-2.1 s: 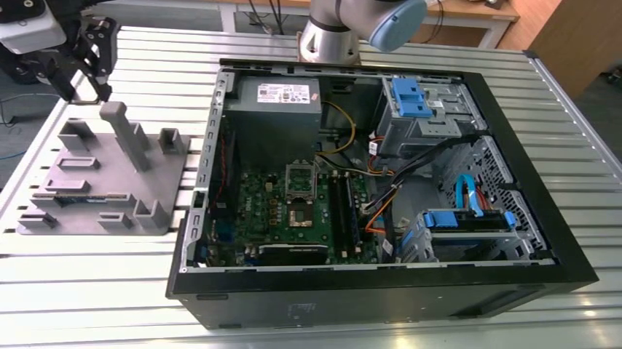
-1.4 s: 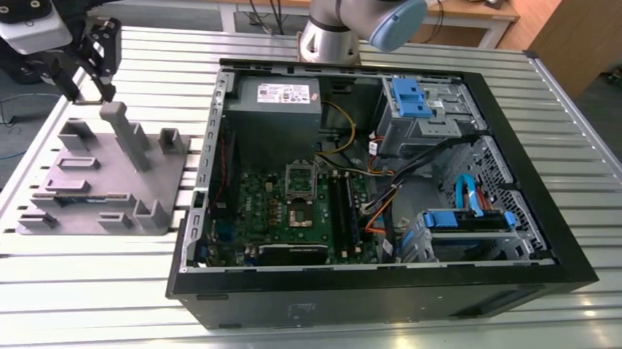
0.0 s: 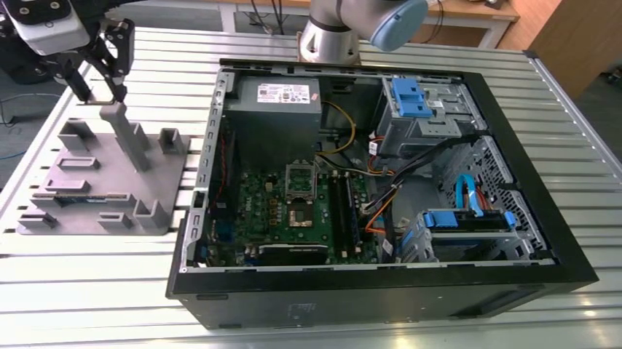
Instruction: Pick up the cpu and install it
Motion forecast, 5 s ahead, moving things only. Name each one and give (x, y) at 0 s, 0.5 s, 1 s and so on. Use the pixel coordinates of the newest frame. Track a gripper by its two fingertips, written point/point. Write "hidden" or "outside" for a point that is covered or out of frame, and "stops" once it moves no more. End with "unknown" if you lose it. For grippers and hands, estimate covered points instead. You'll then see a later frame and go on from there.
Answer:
square silver CPU chip: (101, 95) (105, 95) (110, 95) (114, 95) (118, 95) (121, 96) (124, 96) (127, 96) (130, 96) stops
gripper: (123, 116)/(93, 118) (127, 116)/(97, 118) (131, 116)/(101, 118) (135, 116)/(105, 118) (139, 116)/(108, 118) (142, 116)/(112, 117) (145, 116)/(115, 117) (148, 116)/(118, 117) (151, 116)/(121, 117) stops

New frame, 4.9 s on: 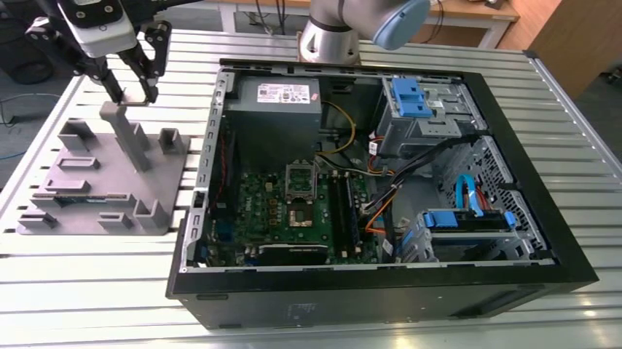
square silver CPU chip: (134, 96) (136, 96) (138, 96) (139, 97) (141, 97) (143, 97) (146, 97) (148, 97) (150, 97) (152, 97) (155, 97)
gripper: (154, 116)/(125, 117) (155, 116)/(125, 117) (157, 116)/(127, 117) (159, 116)/(129, 117) (161, 116)/(131, 117) (163, 116)/(133, 117) (165, 115)/(135, 117) (167, 115)/(137, 117) (169, 115)/(139, 117) (171, 115)/(142, 117) (174, 115)/(145, 117)

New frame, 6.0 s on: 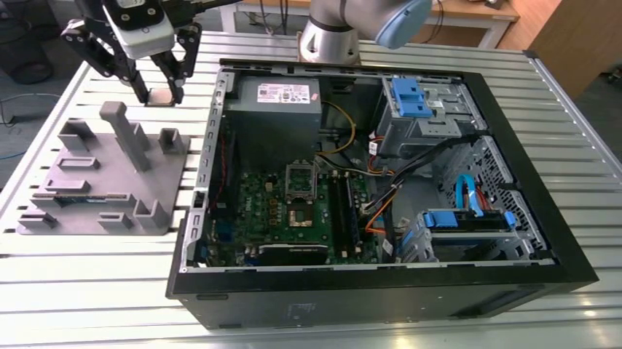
square silver CPU chip: (160, 97) (163, 97) (166, 97) (168, 97) (168, 95) (169, 94) (173, 93) (183, 93) (192, 93) (202, 93) (213, 94)
gripper: (180, 115)/(150, 117) (182, 115)/(153, 117) (185, 115)/(156, 116) (188, 115)/(159, 116) (188, 114)/(158, 115) (187, 111)/(157, 112) (192, 111)/(162, 112) (201, 110)/(172, 112) (212, 110)/(182, 112) (222, 110)/(193, 111) (232, 110)/(203, 111)

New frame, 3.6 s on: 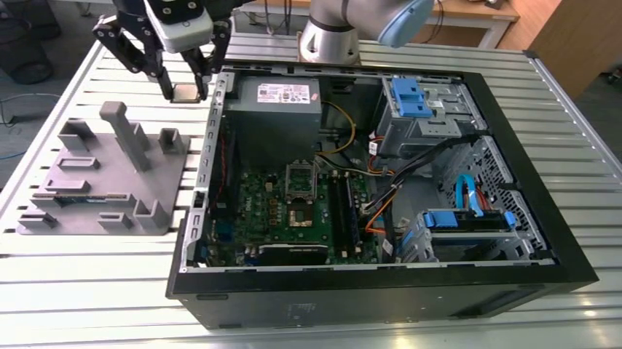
square silver CPU chip: (185, 93) (194, 93) (204, 93) (215, 94) (226, 94) (235, 94) (242, 94) (251, 95) (259, 95) (268, 95) (277, 95)
gripper: (203, 110)/(174, 112) (214, 110)/(185, 112) (224, 110)/(195, 111) (234, 110)/(205, 111) (243, 109)/(214, 111) (252, 109)/(223, 111) (261, 109)/(232, 110) (269, 109)/(240, 110) (277, 108)/(248, 110) (285, 108)/(256, 109) (292, 108)/(264, 109)

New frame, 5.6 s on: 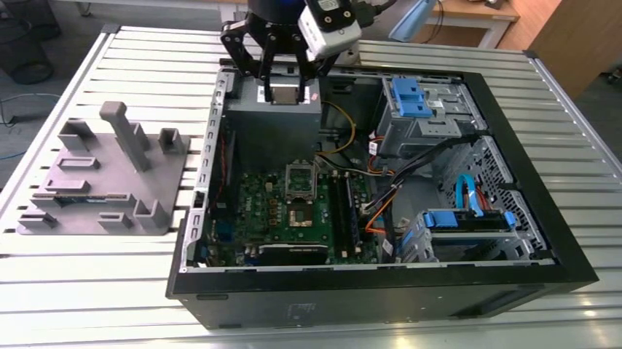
square silver CPU chip: (285, 95) (285, 95) (286, 96) (286, 96) (288, 96) (290, 97) (293, 97) (295, 98) (297, 98) (300, 99) (303, 100)
gripper: (300, 107)/(272, 109) (303, 107)/(275, 109) (303, 107)/(275, 109) (303, 108)/(275, 109) (303, 110)/(275, 111) (303, 110)/(275, 111) (303, 110)/(275, 111) (308, 110)/(279, 111) (314, 109)/(286, 111) (319, 109)/(291, 111) (320, 110)/(292, 111)

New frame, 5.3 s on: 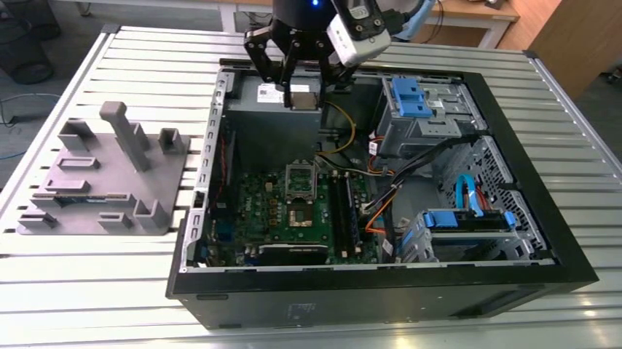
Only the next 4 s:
square silver CPU chip: (304, 101) (304, 108) (304, 115) (304, 122) (304, 130) (304, 138) (303, 145) (303, 152) (303, 155)
gripper: (320, 111)/(292, 113) (320, 117)/(292, 119) (321, 124)/(292, 126) (322, 132)/(293, 134) (322, 140)/(293, 142) (322, 148)/(293, 150) (322, 155)/(293, 157) (322, 163)/(294, 165) (322, 167)/(294, 169)

